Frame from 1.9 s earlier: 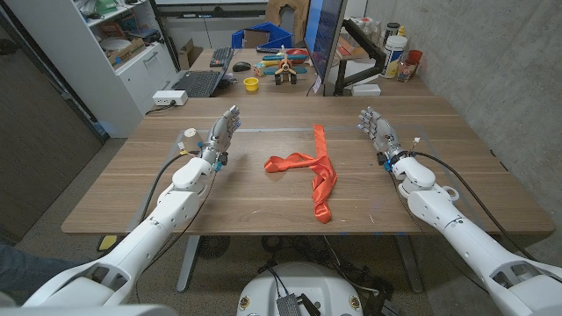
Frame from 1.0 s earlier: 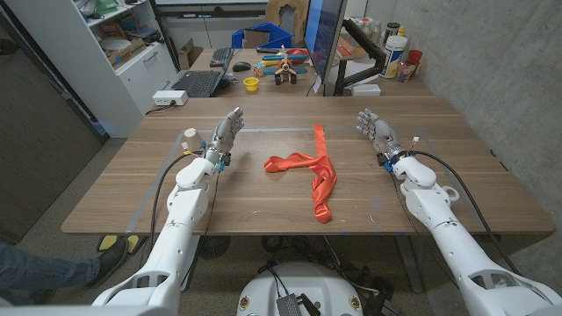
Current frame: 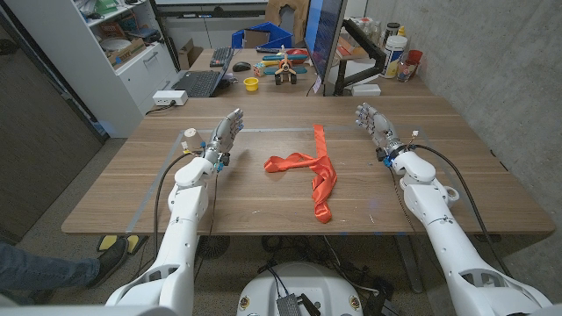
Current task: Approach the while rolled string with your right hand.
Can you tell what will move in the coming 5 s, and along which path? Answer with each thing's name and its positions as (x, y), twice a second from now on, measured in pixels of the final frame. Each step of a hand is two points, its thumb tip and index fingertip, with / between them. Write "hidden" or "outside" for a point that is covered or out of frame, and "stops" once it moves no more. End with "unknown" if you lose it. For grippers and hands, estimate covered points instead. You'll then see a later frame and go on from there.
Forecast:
left robot hand: (241, 113)/(238, 109) (242, 113)/(239, 108) (243, 113)/(240, 108) (244, 114)/(241, 109) (245, 115)/(241, 110) (246, 116)/(243, 111) (247, 116)/(243, 111) (248, 115)/(245, 111) (250, 115)/(247, 111) stops
right robot hand: (358, 107)/(364, 104) (361, 105)/(367, 101) (365, 102)/(371, 99) (371, 100)/(376, 96) (375, 98)/(380, 94) (380, 96)/(385, 92) (385, 94)/(391, 91) (390, 94)/(397, 92) (396, 95)/(402, 93) (400, 95)/(407, 93) (403, 97)/(409, 94)

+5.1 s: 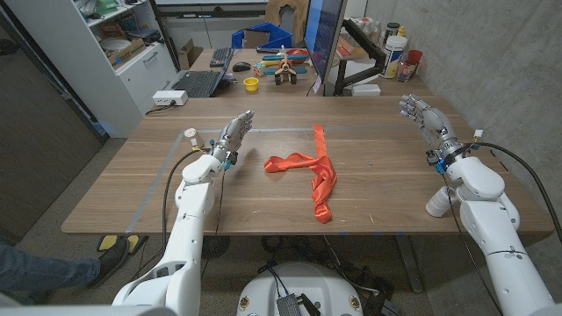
right robot hand: (403, 97)/(409, 95) (407, 99)/(411, 97) (408, 102)/(414, 99) (408, 104)/(414, 102) (408, 106)/(413, 104) (410, 110)/(413, 107) (411, 114)/(413, 110) (412, 118)/(413, 113) (416, 121)/(416, 116) (419, 124)/(418, 119) (422, 127)/(421, 123)

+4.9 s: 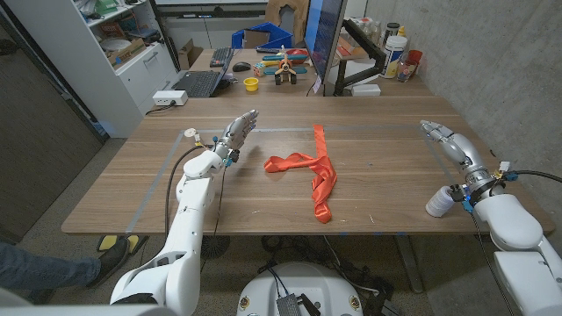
right robot hand: (421, 126)/(421, 122) (422, 129)/(422, 126) (423, 134)/(424, 130) (423, 137)/(424, 132) (423, 140)/(425, 135) (422, 144)/(426, 138) (423, 150)/(427, 143) (424, 155)/(430, 148) (425, 160)/(431, 152) (424, 163)/(432, 156) (423, 165)/(431, 157)

